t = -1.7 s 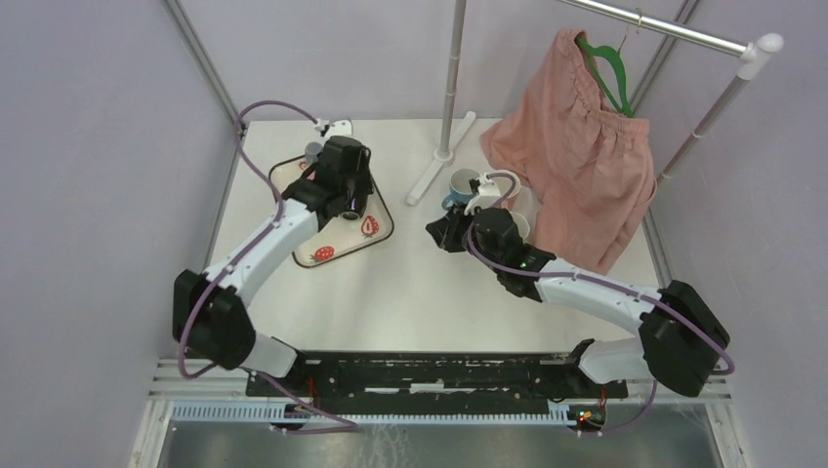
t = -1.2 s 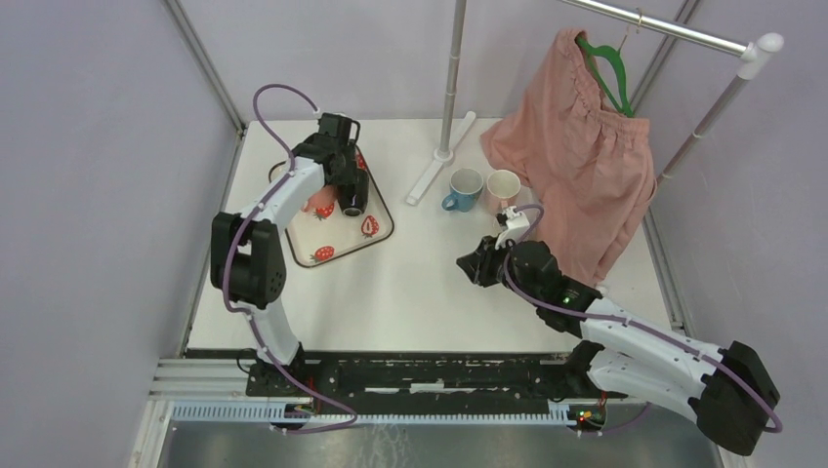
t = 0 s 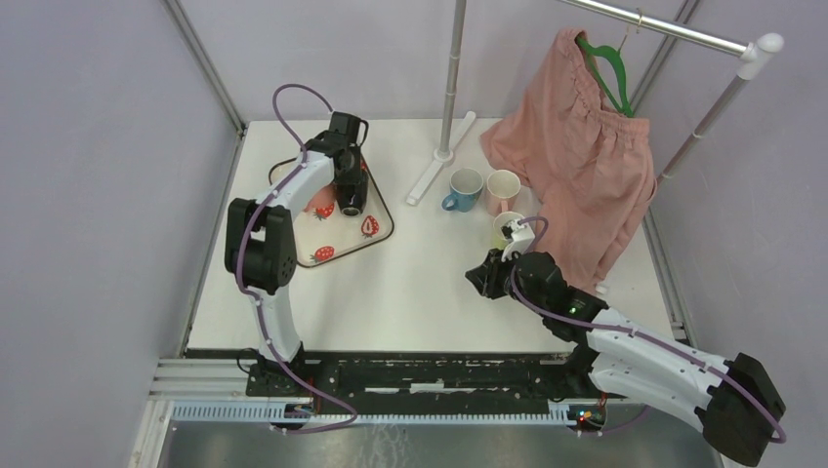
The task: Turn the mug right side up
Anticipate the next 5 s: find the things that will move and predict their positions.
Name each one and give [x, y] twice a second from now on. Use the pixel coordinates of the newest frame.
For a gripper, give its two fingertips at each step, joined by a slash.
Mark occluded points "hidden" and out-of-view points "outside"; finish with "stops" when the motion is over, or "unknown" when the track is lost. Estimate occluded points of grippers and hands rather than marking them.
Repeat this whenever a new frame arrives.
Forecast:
black mug: [352, 193] [355, 199] [378, 223] [410, 263] [421, 287] [422, 291] [422, 293] [443, 280] [449, 267] [450, 253] [456, 266]
robot's left gripper: [348, 181]/[352, 181] [348, 195]/[353, 196] [366, 203]/[370, 205] [400, 254]/[402, 258] [414, 271]/[415, 276] [415, 274]/[416, 278] [414, 278]/[415, 282] [410, 262]/[416, 286] [363, 245]/[384, 265] [317, 238]/[350, 249] [297, 235]/[333, 245]
robot's right gripper: [467, 273]/[471, 271] [473, 267]/[483, 264] [465, 266]/[480, 252] [437, 267]/[443, 243] [424, 277]/[424, 252] [417, 279]/[415, 263] [416, 272]/[416, 271] [437, 266]/[437, 263] [441, 236]/[443, 233] [428, 239]/[429, 236] [432, 263]/[432, 260]

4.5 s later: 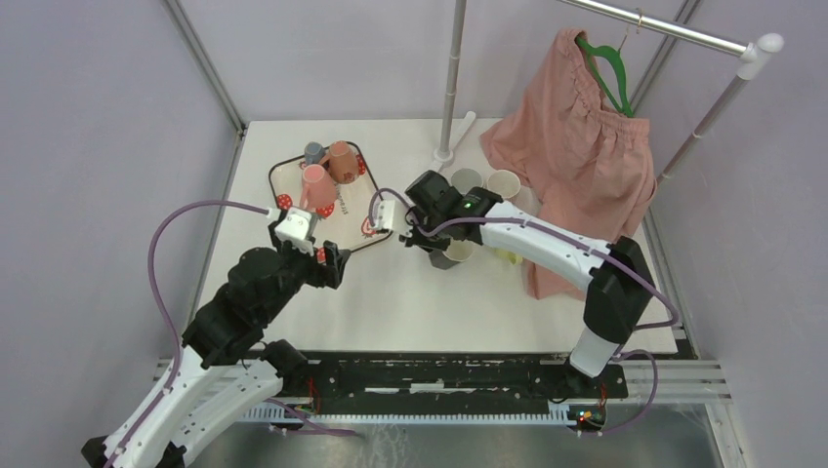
black mug: [450, 252] [457, 267] [457, 271] [457, 271] [457, 271] [457, 271] [457, 271] [457, 269] [459, 265] hidden hidden
robot's left gripper: [316, 238]/[349, 250] [297, 236]/[333, 245] [298, 237]/[335, 247] [298, 237]/[334, 247] [282, 242]/[318, 249] [288, 243]/[324, 251] [290, 244]/[326, 251] stops
robot's right gripper: [427, 241]/[428, 237] [432, 263]/[432, 260] [434, 270]/[433, 263] [430, 273]/[429, 256] [419, 262]/[426, 243] [414, 258]/[432, 256] [420, 257]/[437, 264] [423, 264]/[440, 272] [442, 273]/[459, 281] [450, 273]/[467, 281] [451, 274]/[463, 279]

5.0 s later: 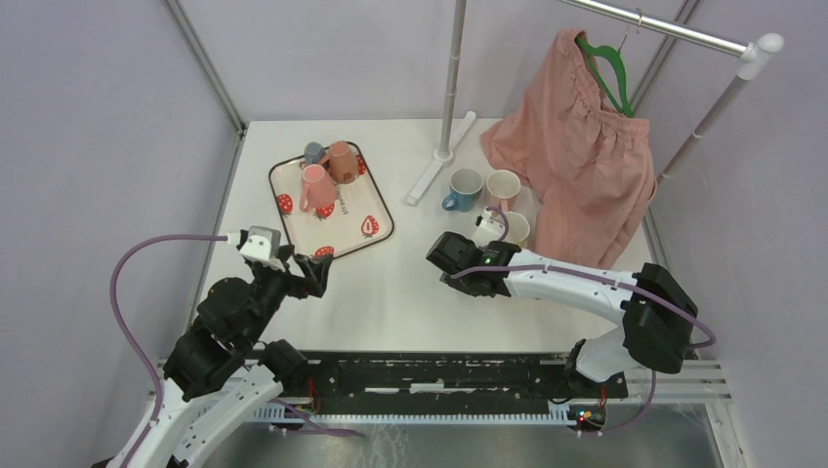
black mug: hidden hidden [472, 253] [470, 247] [465, 239] stops
robot's left gripper: [295, 245]/[331, 253] [295, 244]/[331, 253] [296, 244]/[332, 253] [296, 244]/[332, 253] [297, 244]/[333, 253] [299, 244]/[334, 252] [317, 235]/[354, 244] [303, 202]/[340, 202] [285, 201]/[320, 201] [287, 195]/[317, 197] [295, 199]/[320, 202]
robot's right gripper: [451, 274]/[463, 279] [458, 277]/[463, 279] [475, 277]/[480, 276] [476, 267]/[481, 265] [469, 257]/[474, 256] [466, 255]/[480, 251] [471, 242]/[489, 235] [473, 250]/[489, 239] [468, 269]/[483, 256] [464, 280]/[478, 267] [463, 284]/[475, 271]

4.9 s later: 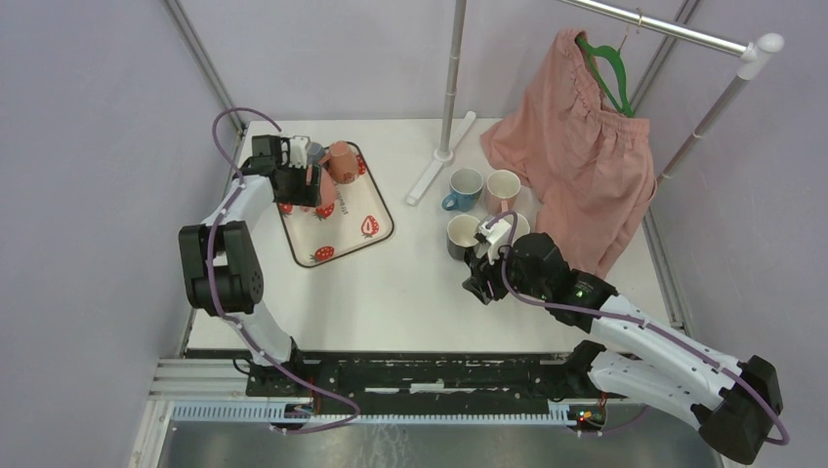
salmon pink mug: [318, 187] [318, 187] [321, 187] [321, 187] [321, 187] [321, 187] [321, 187] [321, 187] [322, 187] [337, 191] [360, 190]
robot's left gripper: [294, 199]/[320, 202] [301, 197]/[321, 201] [312, 196]/[317, 197] [312, 197]/[326, 200] [314, 203]/[325, 205] [314, 202]/[325, 205] [313, 201]/[324, 204] [313, 199]/[322, 201] [315, 200]/[318, 200] [326, 203]/[329, 205] [343, 207]/[347, 208]

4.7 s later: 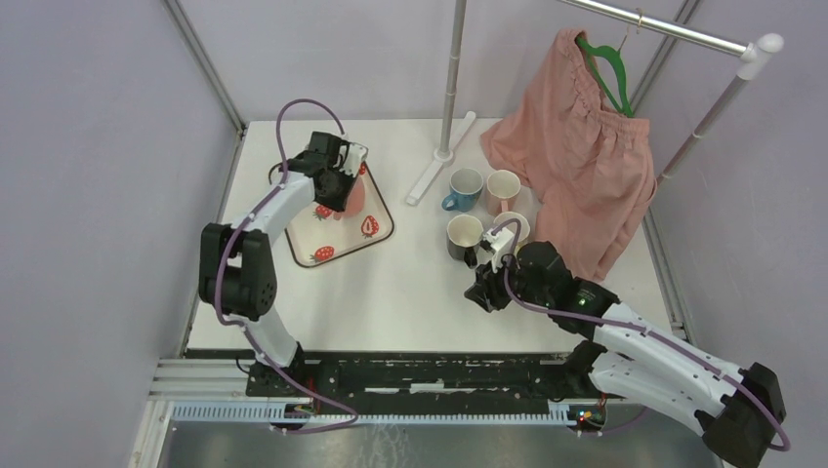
salmon pink mug: [349, 195] [369, 185] [386, 178] [392, 180] [401, 192] [411, 204] [420, 210] [430, 210] [438, 209] stops
robot's left gripper: [338, 205]/[342, 207] [360, 203]/[363, 205] [390, 193]/[393, 194] [401, 192]/[402, 193] [405, 198]/[406, 199] [422, 218]/[423, 218] [439, 226]/[439, 226] [444, 225]/[445, 226] [441, 225]/[448, 229] [429, 219]/[442, 221] [424, 226]/[439, 227]
robot's right gripper: [465, 293]/[473, 285] [468, 284]/[478, 277] [458, 254]/[474, 245] [443, 246]/[454, 236] [437, 246]/[447, 236] [421, 251]/[428, 236] [420, 250]/[426, 234] [421, 244]/[423, 240] stops

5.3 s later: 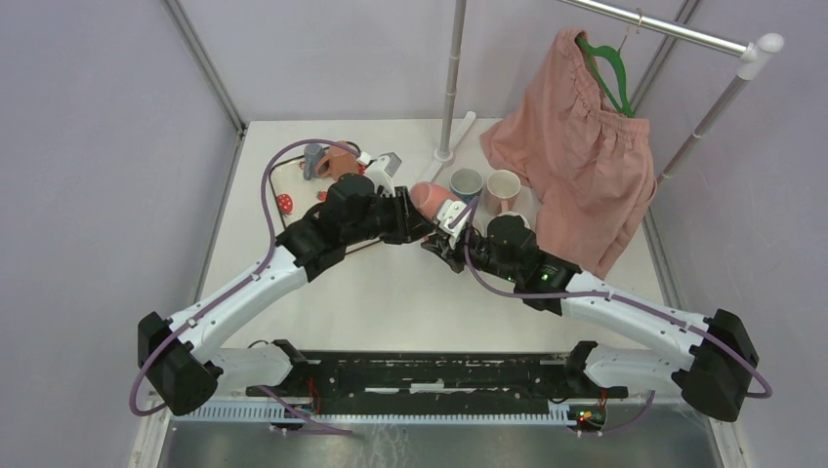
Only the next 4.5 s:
salmon pink mug: [436, 204] [436, 206] [431, 217] [432, 225] [433, 215] [436, 206] stops
robot's left gripper: [426, 225]/[433, 226] [429, 226]/[431, 226] [421, 238]/[423, 239] [423, 242]/[425, 242] [428, 234]/[429, 234] [433, 226]/[433, 226] stops
robot's right gripper: [423, 241]/[423, 241] [423, 242]/[425, 238] [433, 235]/[445, 220] [449, 256]/[464, 246] [454, 251]/[469, 245] [456, 246]/[462, 240] [451, 236]/[452, 232] [444, 228]/[444, 226] stops

